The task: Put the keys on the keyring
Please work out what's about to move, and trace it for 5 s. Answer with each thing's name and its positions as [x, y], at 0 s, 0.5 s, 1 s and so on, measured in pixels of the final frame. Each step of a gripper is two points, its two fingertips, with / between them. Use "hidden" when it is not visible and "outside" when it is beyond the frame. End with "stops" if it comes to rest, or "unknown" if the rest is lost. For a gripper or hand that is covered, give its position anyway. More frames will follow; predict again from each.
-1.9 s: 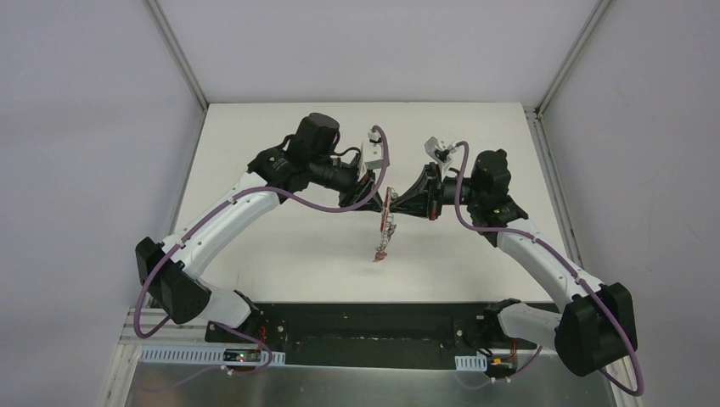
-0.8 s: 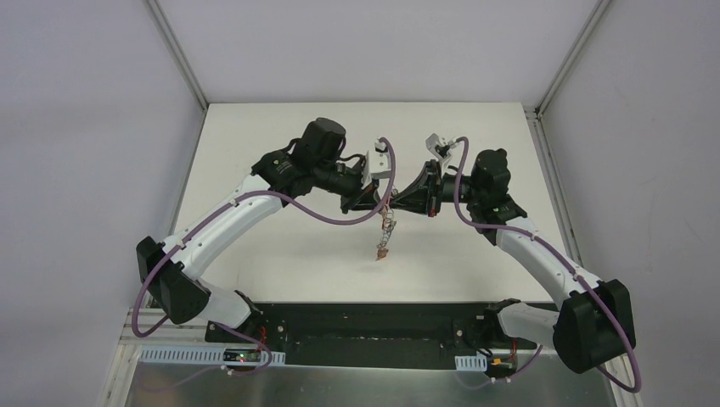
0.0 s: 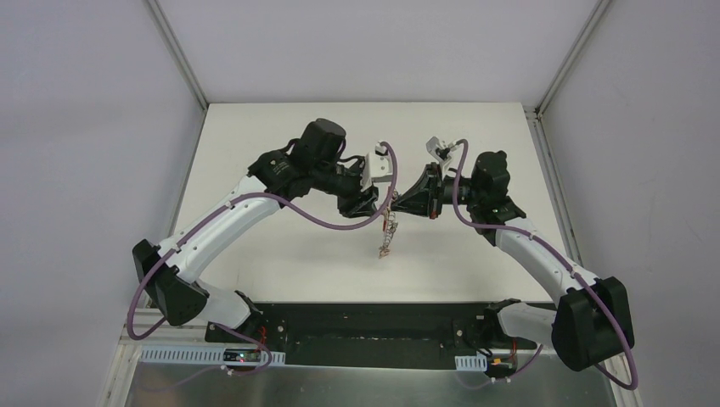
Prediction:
metal keyring with red handle and tagged keys: [389, 223] [389, 225] [391, 225] [392, 225] [394, 226] [389, 227] [390, 226] [391, 224] [387, 227] [378, 234] [382, 237]
robot's left gripper: [379, 197]/[379, 213] [385, 196]/[385, 214] [388, 209]/[387, 213] [388, 213]/[388, 216] [390, 213]/[390, 217] [387, 204]/[387, 216] [391, 205]/[391, 216] [391, 206]/[391, 209] [386, 204]/[387, 206] [376, 212]/[377, 215] [382, 222]/[383, 224]

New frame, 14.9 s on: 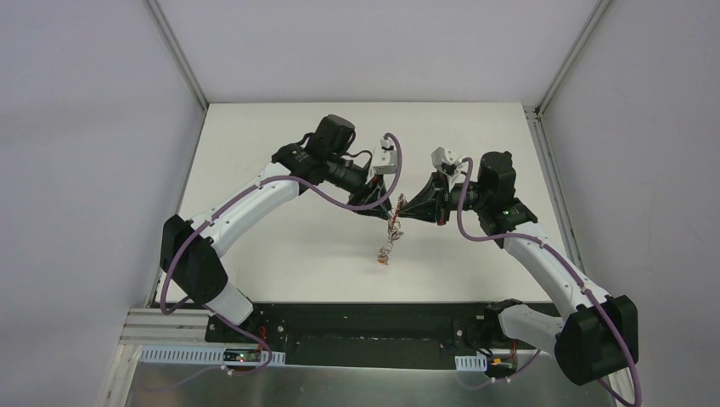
robot's left gripper: [393, 205]/[391, 215] [391, 204]/[389, 215] [395, 203]/[394, 212] [397, 207]/[397, 212] [395, 209]/[394, 211] [384, 209]/[384, 211] [383, 213]/[383, 216] [389, 215]/[389, 218] [393, 218]/[393, 220] stops

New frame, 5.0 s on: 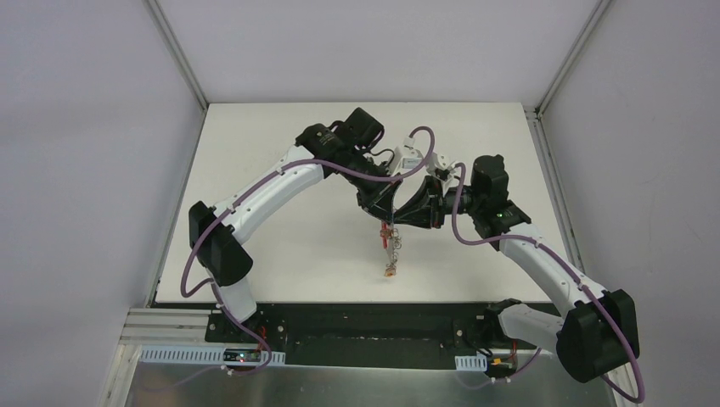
metal keyring with red handle and tagged keys: [390, 242] [388, 244] [386, 240] [375, 238] [376, 240] [379, 239] [383, 237] [389, 230] stops

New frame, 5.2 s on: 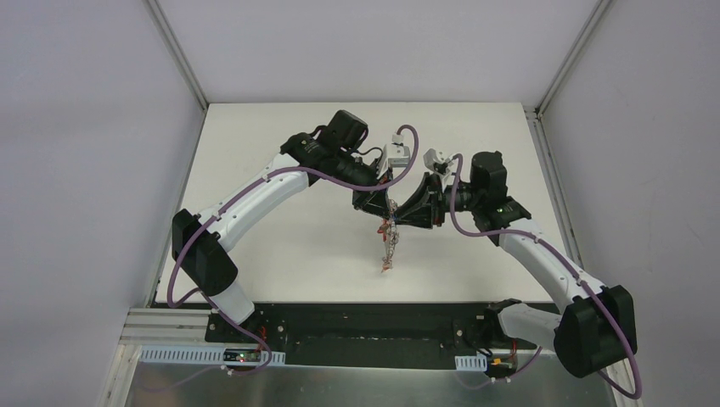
robot's left gripper: [393, 214]/[393, 216] [393, 214]/[393, 216] [393, 213]/[393, 216] [386, 199]/[386, 211] [394, 200]/[393, 210] [395, 203]/[394, 212] [396, 203]/[396, 210] [397, 206]/[397, 209] [392, 205]/[392, 207] [381, 214]/[382, 216] [381, 214]/[382, 217]

